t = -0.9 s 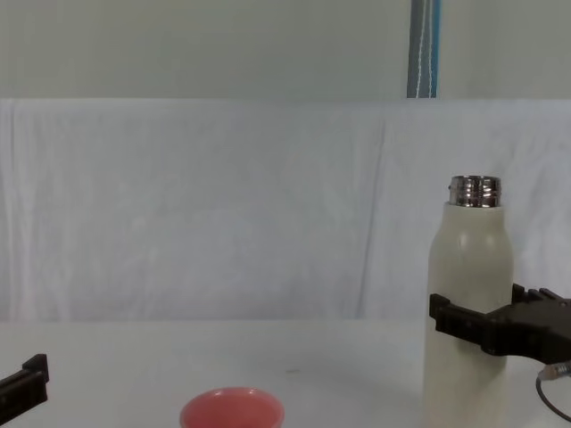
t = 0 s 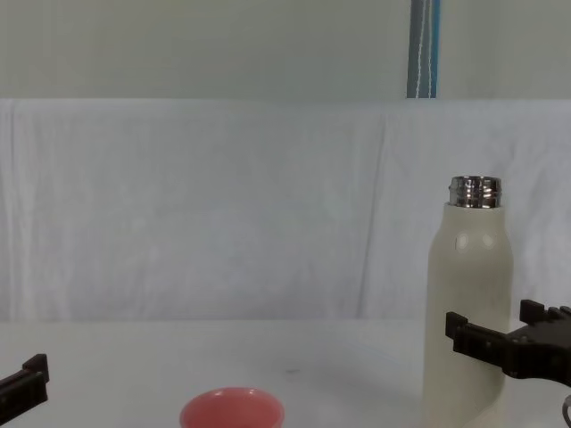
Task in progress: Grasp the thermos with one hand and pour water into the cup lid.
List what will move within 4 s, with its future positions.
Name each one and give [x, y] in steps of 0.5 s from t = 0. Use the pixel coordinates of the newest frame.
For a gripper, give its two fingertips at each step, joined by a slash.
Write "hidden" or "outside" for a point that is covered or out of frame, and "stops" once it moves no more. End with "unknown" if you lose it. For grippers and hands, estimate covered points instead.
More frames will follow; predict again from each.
robot's right gripper: [446, 314]/[517, 305] [452, 311]/[525, 301] [469, 327]/[547, 313] [462, 331]/[543, 312] [450, 335]/[531, 313] [441, 346]/[520, 322] stops

